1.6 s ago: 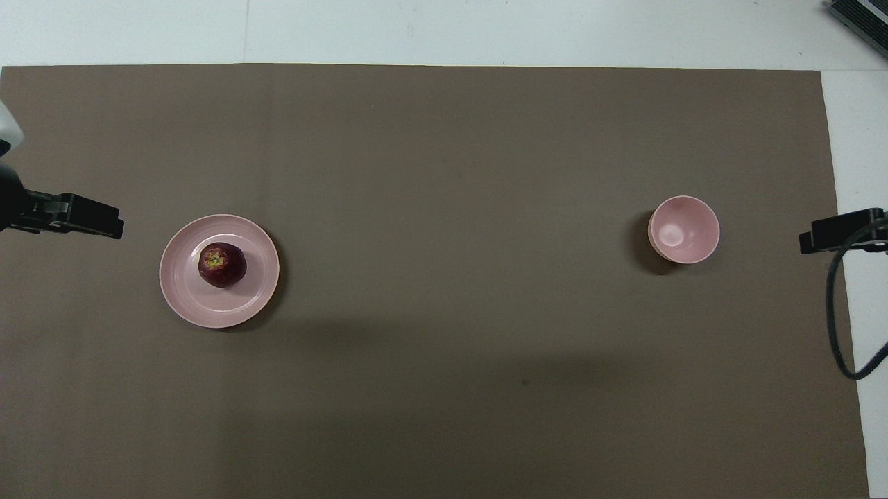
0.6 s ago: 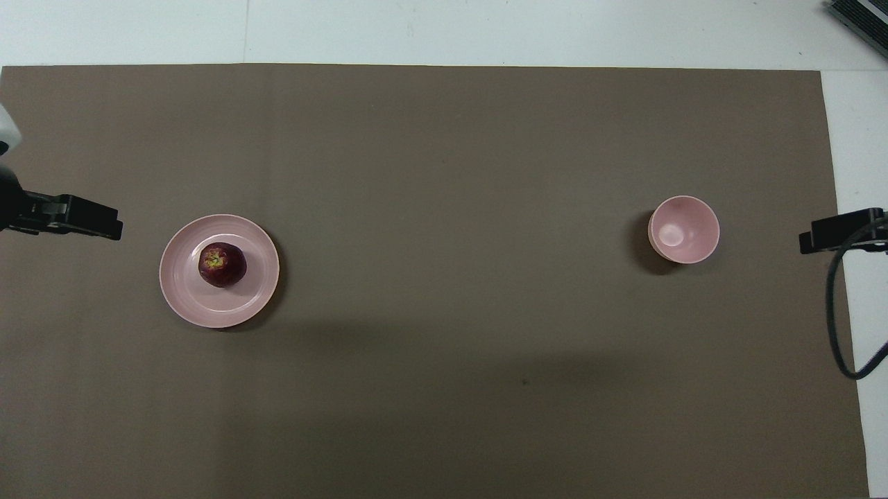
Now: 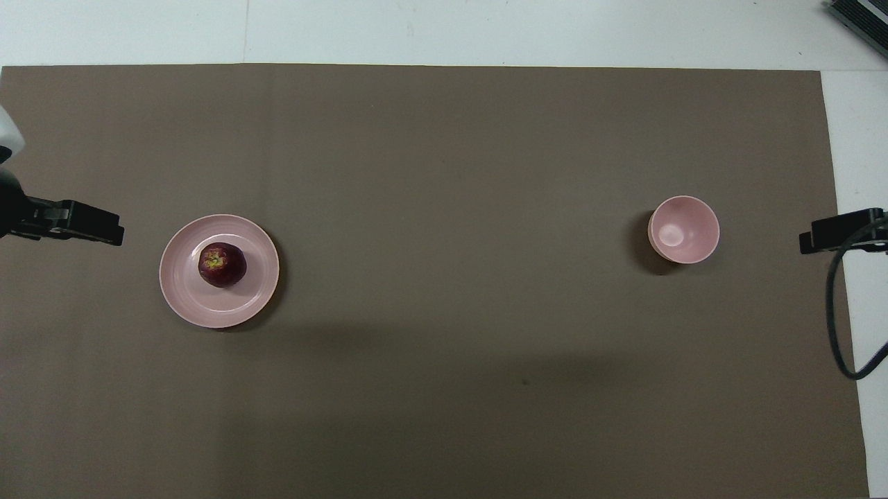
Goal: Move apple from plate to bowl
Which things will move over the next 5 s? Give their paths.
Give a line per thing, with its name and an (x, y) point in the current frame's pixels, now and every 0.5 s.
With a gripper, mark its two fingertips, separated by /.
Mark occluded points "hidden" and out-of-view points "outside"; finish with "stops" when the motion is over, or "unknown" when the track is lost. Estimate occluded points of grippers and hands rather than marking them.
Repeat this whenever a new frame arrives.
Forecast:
robot's left gripper: (115, 235)/(37, 230) (124, 252)/(49, 247) (135, 256)/(64, 252) (152, 258)/(84, 254) (173, 257)/(110, 253) (197, 258)/(139, 255) (244, 253)/(192, 250) (246, 264)/(196, 262) (242, 275)/(202, 273) (235, 285)/(196, 284) (223, 277)/(182, 276)

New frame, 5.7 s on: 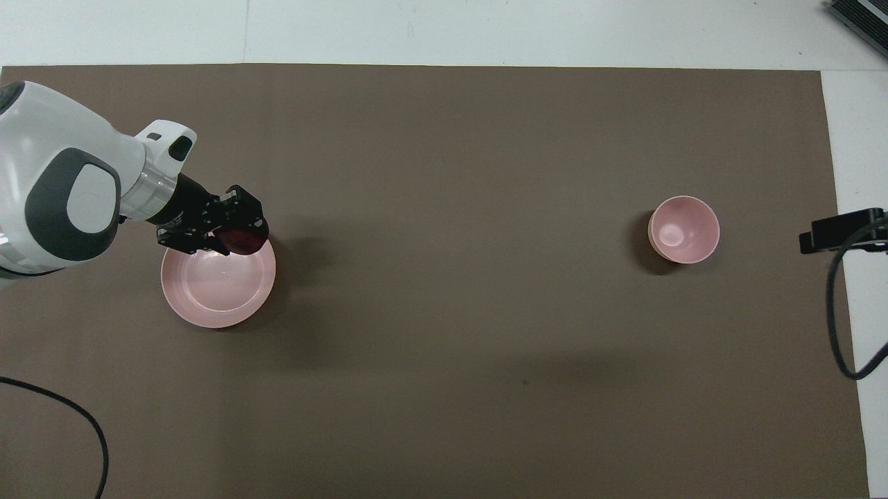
dark red apple: (243, 233) (280, 231) (328, 236) (370, 237) (423, 234) (511, 246) (589, 274) (608, 290) (628, 311) (642, 327) (644, 330)
robot's left gripper: (263, 230)/(228, 248) (299, 224)/(270, 251) (340, 220)/(316, 258) (407, 216)/(386, 263) (487, 207)/(471, 262) (576, 228)/(569, 288) (603, 238)/(601, 300) (629, 260)/(627, 323) (654, 284)/(649, 349) (661, 293)/(656, 358) (664, 296)/(658, 361)
robot's right gripper: (887, 245)/(807, 243) (887, 245)/(807, 243) outside/(810, 244) (831, 238)/(759, 238) (713, 236)/(666, 224) (650, 252)/(622, 230) (643, 283)/(618, 262) (636, 304)/(612, 286) (636, 310)/(612, 292) (655, 339)/(634, 322) (657, 341)/(636, 325)

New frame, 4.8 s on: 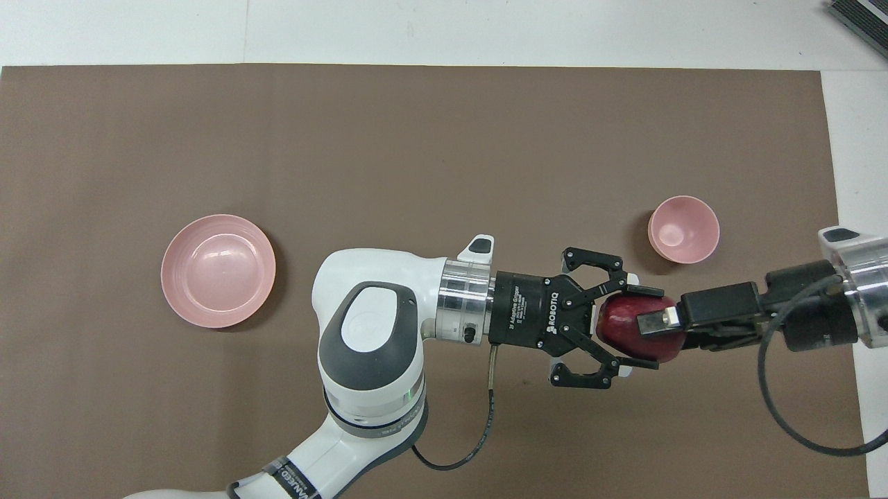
dark red apple: (642, 327) (647, 334) (655, 342) (669, 343) (686, 337) (732, 286) (737, 261) (723, 243) (716, 234) (712, 232) (702, 230)
robot's left gripper: (662, 293)/(656, 358) (669, 302)/(663, 367) (674, 310)/(667, 375) (671, 300)/(664, 379) (620, 289)/(602, 363) (533, 286)/(500, 344) (429, 282)/(387, 322) (353, 289)/(301, 307) (260, 297)/(200, 294) (190, 288)/(120, 282) (161, 283)/(90, 282)
robot's right gripper: (656, 340)/(636, 324) (656, 342)/(634, 326) (655, 344)/(633, 330) (671, 345)/(643, 334) (743, 328)/(700, 323) (775, 271)/(723, 272) (761, 248)/(709, 260) (757, 231)/(706, 245) (742, 227)/(693, 243) (740, 229)/(692, 246) (735, 221)/(687, 238)

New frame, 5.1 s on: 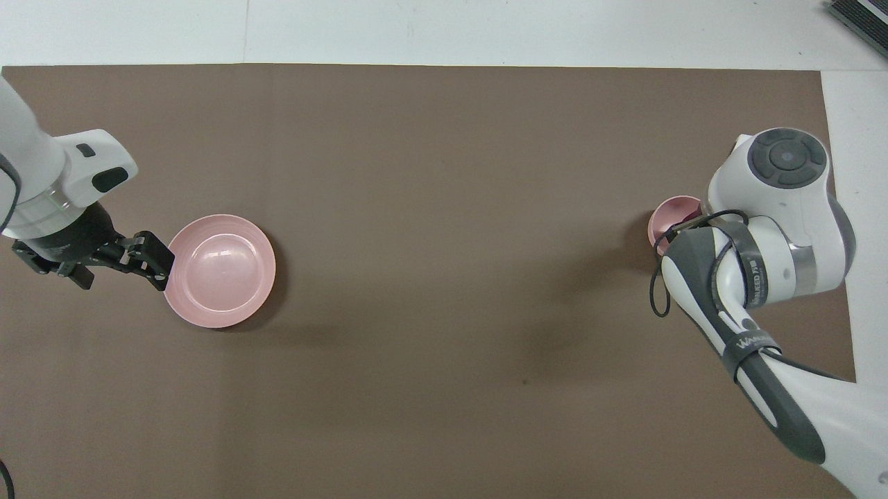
dark red apple: (701, 230) (690, 230) (687, 229) (687, 229) (683, 226) stops
robot's left gripper: (160, 283)/(89, 282) (141, 280)/(68, 283) (119, 277)/(44, 283) (124, 253)/(50, 259) (118, 234)/(43, 240) (121, 237)/(46, 244) (117, 235)/(42, 242) (114, 234)/(38, 242) (114, 234)/(38, 242) (114, 234)/(38, 242) (103, 229)/(26, 237)
robot's right gripper: (733, 221)/(686, 238) (720, 222)/(675, 239) (717, 224)/(672, 241) (717, 224)/(671, 241) (720, 221)/(670, 239) (737, 208)/(682, 224) (773, 222)/(708, 229) (831, 239)/(755, 244) (866, 245)/(784, 250) (865, 251)/(783, 255) (869, 254)/(787, 258)

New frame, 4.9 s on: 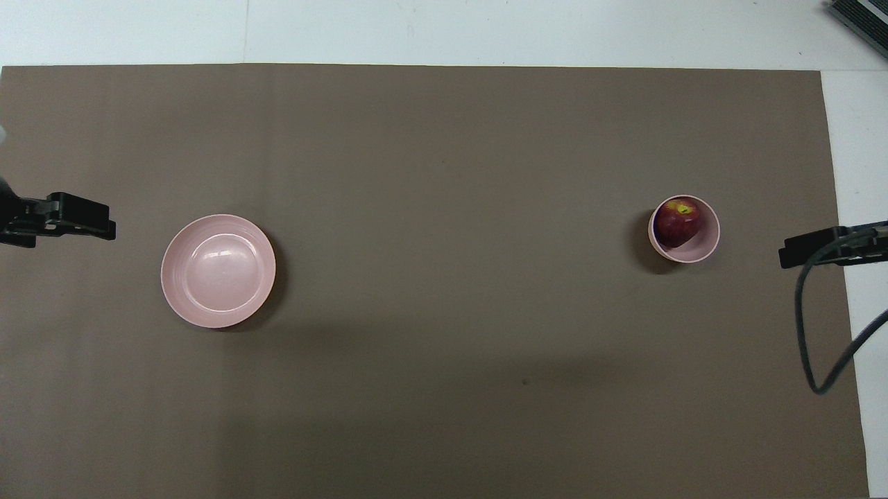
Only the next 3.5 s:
robot's left gripper: (108, 230)/(32, 238) (87, 221)/(8, 227) (79, 240)/outside (79, 244)/outside (74, 244)/outside stops

